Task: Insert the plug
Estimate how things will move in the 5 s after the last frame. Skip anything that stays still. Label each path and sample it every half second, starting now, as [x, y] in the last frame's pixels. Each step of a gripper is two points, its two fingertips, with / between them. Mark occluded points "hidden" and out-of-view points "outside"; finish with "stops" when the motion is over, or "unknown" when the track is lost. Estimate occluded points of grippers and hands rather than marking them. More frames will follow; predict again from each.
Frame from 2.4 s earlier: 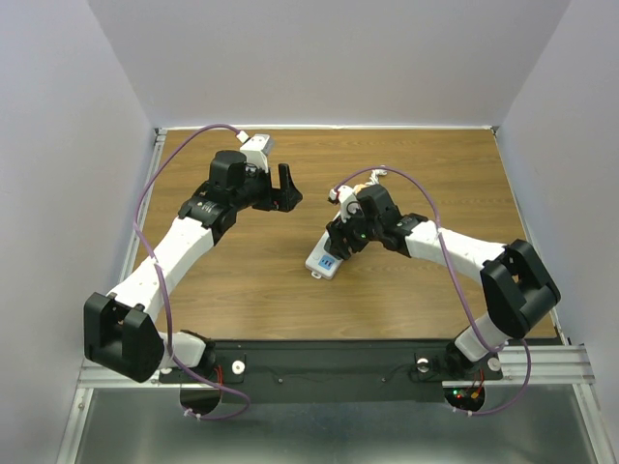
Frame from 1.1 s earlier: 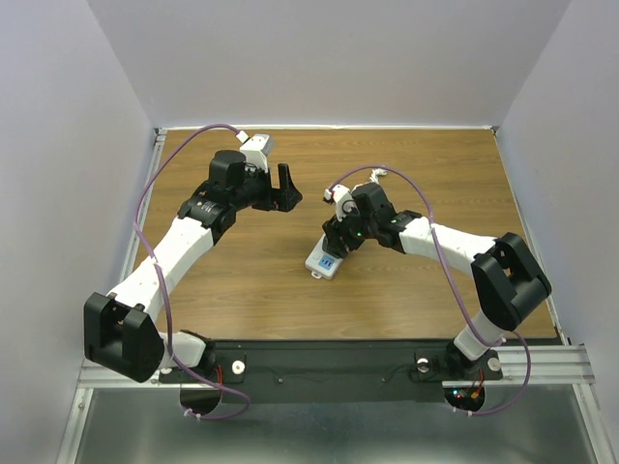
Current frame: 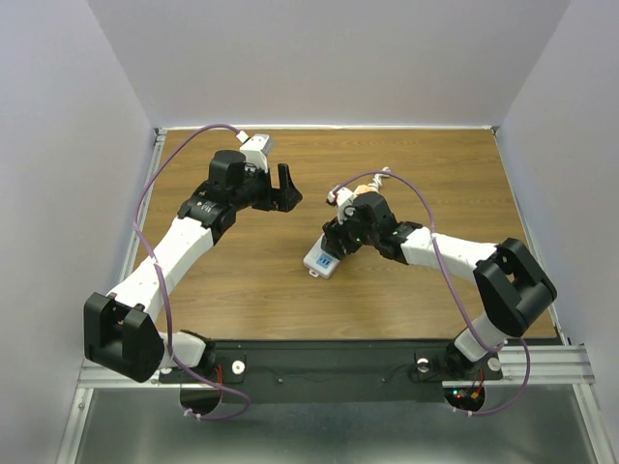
white power strip: [341, 230] [339, 228] [337, 227] [339, 232] [340, 238] [334, 234] [333, 235] [331, 239] [325, 250] [328, 245] [346, 218]
dark green cube plug: [332, 244] [324, 238] [317, 234] [316, 239] [319, 246] hidden hidden hidden hidden hidden hidden
blue cube plug: hidden hidden hidden hidden [347, 227] [340, 225] [339, 227] [335, 233] [329, 247] [332, 239] [349, 211]
peach cube plug: [365, 197] [367, 198] [366, 199] [369, 207] [372, 217] [367, 217] [368, 221] [365, 228] [359, 241] [363, 236] [380, 212]
robot's left gripper: [274, 192]/[301, 196] [274, 192]/[301, 196] [275, 192]/[302, 197] [275, 192]/[302, 197] [274, 191]/[301, 196] [271, 190]/[298, 194] [268, 187]/[295, 191] [265, 185]/[292, 188] [265, 184]/[292, 187] stops
robot's right gripper: [327, 248]/[342, 235] [314, 240]/[329, 229] [309, 241]/[326, 230] [310, 244]/[328, 234] [307, 251]/[326, 244] [296, 240]/[316, 235] [297, 242]/[318, 238] [293, 243]/[314, 241] [287, 258]/[308, 256] [291, 250]/[312, 248] [308, 215]/[328, 215]

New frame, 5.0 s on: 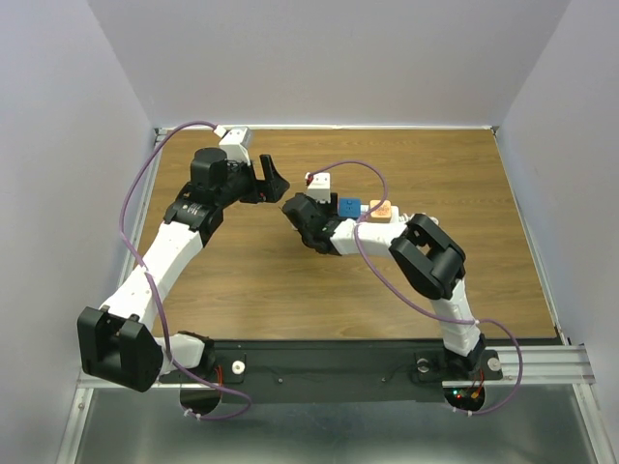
robot's right gripper: [308, 215]/[328, 215] [311, 221]/[331, 220] [311, 224]/[338, 221] [312, 228]/[340, 225] [314, 217]/[341, 213] [317, 202]/[345, 198] [320, 209]/[342, 206] [321, 211]/[342, 208] [319, 218]/[340, 214] stops

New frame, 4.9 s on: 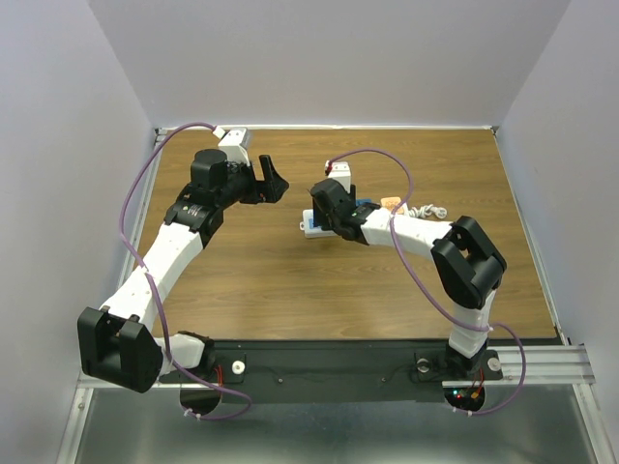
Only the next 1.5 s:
robot's left gripper: [260, 182]/[287, 184] [258, 182]/[286, 183] [244, 175]/[274, 174] [214, 166]/[248, 161]
robot's right gripper: [319, 217]/[339, 214] [318, 211]/[348, 206] [360, 187]/[394, 188] [443, 176]/[475, 191]

